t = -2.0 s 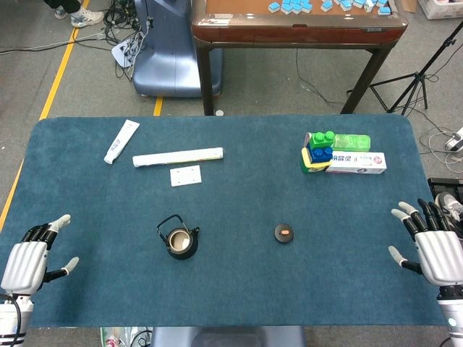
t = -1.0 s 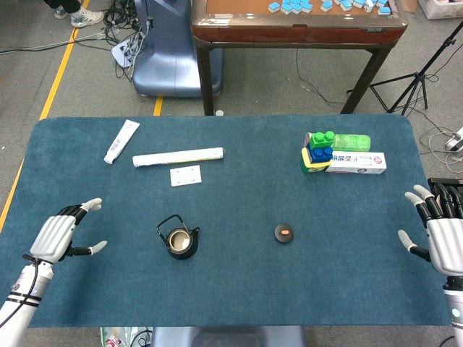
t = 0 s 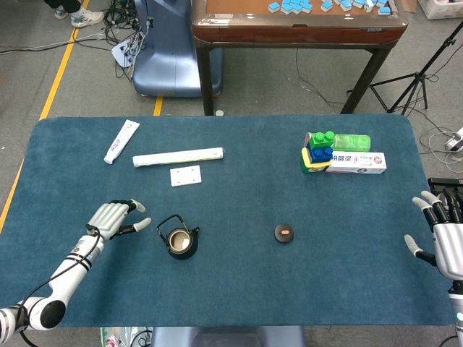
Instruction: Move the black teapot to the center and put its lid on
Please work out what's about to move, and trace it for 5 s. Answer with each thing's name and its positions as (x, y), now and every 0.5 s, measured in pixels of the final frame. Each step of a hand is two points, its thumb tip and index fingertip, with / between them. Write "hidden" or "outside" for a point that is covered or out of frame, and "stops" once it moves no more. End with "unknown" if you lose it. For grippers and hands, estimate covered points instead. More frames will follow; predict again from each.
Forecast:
black teapot: (180, 240) (180, 240) (183, 242) (186, 244) (186, 245) (186, 245) (185, 244) (195, 228) (220, 226) (231, 229) (228, 229)
left robot hand: (150, 220)/(144, 210) (164, 223)/(156, 218) (175, 228)/(165, 223) (176, 239)/(174, 225) (176, 241)/(177, 229) (179, 240)/(178, 231) (181, 239)/(180, 231) (196, 225)/(195, 216) (219, 220)/(219, 212) (231, 223)/(230, 216) (229, 224)/(231, 214)
right robot hand: (406, 236)/(413, 200) (410, 238)/(419, 202) (414, 239)/(423, 202) (415, 239)/(424, 202) (417, 239)/(427, 202) (417, 238)/(428, 202) (417, 238)/(428, 202) (417, 239)/(428, 202) (420, 240)/(431, 204) (425, 243)/(437, 207) (425, 243)/(437, 207)

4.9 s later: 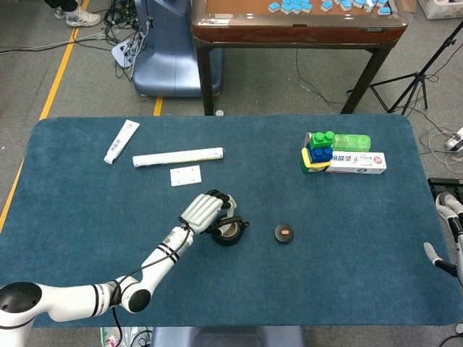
left robot hand: (230, 225)/(230, 218) (226, 222)/(233, 202) (211, 215)/(216, 186) (151, 218)/(149, 183) (98, 236)/(90, 200) (84, 247)/(72, 211) (75, 254)/(60, 218) (73, 255)/(59, 220) stops
right robot hand: (425, 244)/(437, 207) (424, 243)/(435, 207) (420, 241)/(430, 204) (392, 242)/(395, 204) (345, 245)/(337, 209) (315, 245)/(303, 214) (294, 245)/(279, 218) (289, 244)/(274, 219) (288, 244)/(273, 219) (288, 244)/(273, 220) (284, 242)/(270, 218)

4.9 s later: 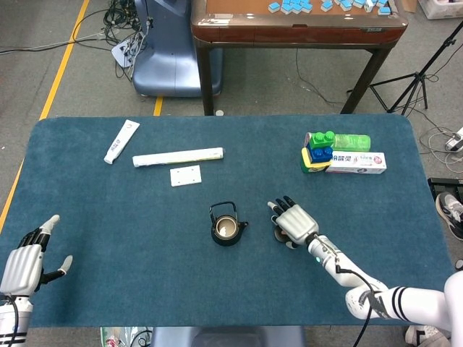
round black teapot lid: (284, 233) (265, 223) (245, 220) (230, 225) (226, 226) stops
right robot hand: (287, 244)/(273, 220) (269, 235)/(254, 209) (250, 231)/(234, 206) (236, 234)/(217, 211) (231, 235)/(212, 213) (230, 236)/(211, 213) (229, 233)/(209, 211) (240, 233)/(221, 210) (242, 240)/(222, 220) (241, 247)/(220, 231) (242, 246)/(221, 230)

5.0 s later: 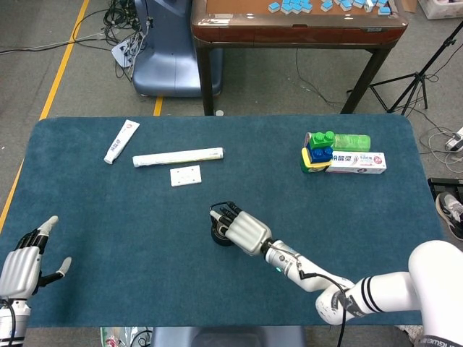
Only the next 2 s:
left robot hand: (70, 257)/(55, 222) (72, 252)/(56, 217) (74, 250)/(59, 215) (77, 252)/(62, 217) (78, 254)/(64, 218)
right robot hand: (242, 246)/(221, 230) (288, 231)/(273, 201) (339, 229)/(333, 189) (377, 244)/(380, 201) (381, 251)/(383, 208)

